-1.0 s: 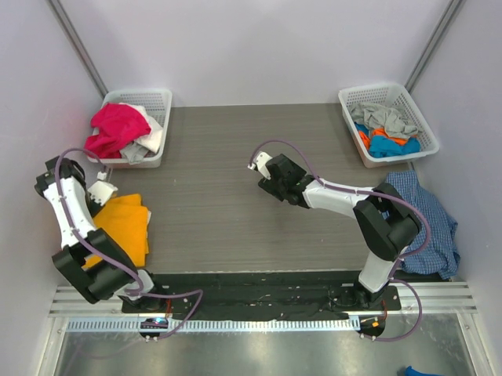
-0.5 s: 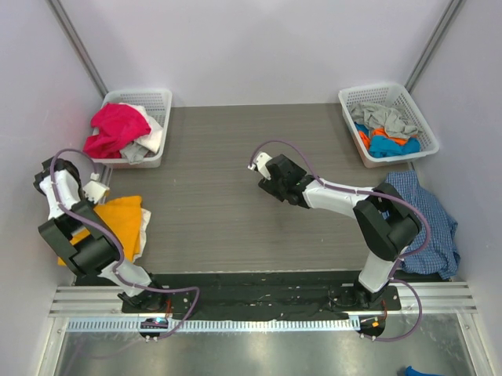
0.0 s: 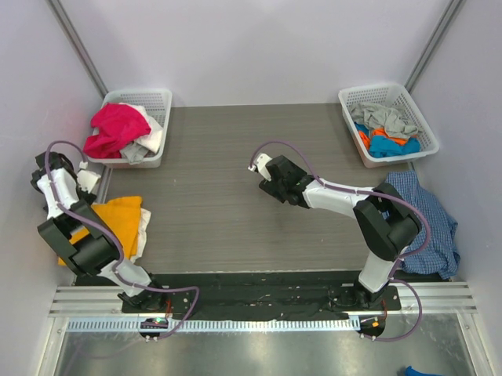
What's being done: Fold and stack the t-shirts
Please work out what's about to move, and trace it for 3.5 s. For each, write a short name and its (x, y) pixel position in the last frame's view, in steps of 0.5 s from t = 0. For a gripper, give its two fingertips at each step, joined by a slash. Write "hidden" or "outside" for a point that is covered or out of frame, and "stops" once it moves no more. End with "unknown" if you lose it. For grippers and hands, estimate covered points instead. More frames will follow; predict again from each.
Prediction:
robot's left gripper: (58, 219)/(75, 226) (72, 215)/(87, 220) (84, 223)/(95, 226) (82, 206)/(94, 209) (82, 176)/(111, 175) (127, 156)/(154, 151) (158, 159)/(183, 156) (174, 155)/(199, 157)
robot's right gripper: (282, 189)/(294, 173) (280, 194)/(292, 177) (281, 193)/(293, 176) (281, 192)/(293, 176) (295, 172)/(314, 159) (308, 149)/(334, 140) (321, 147)/(348, 141) (327, 143)/(355, 139)

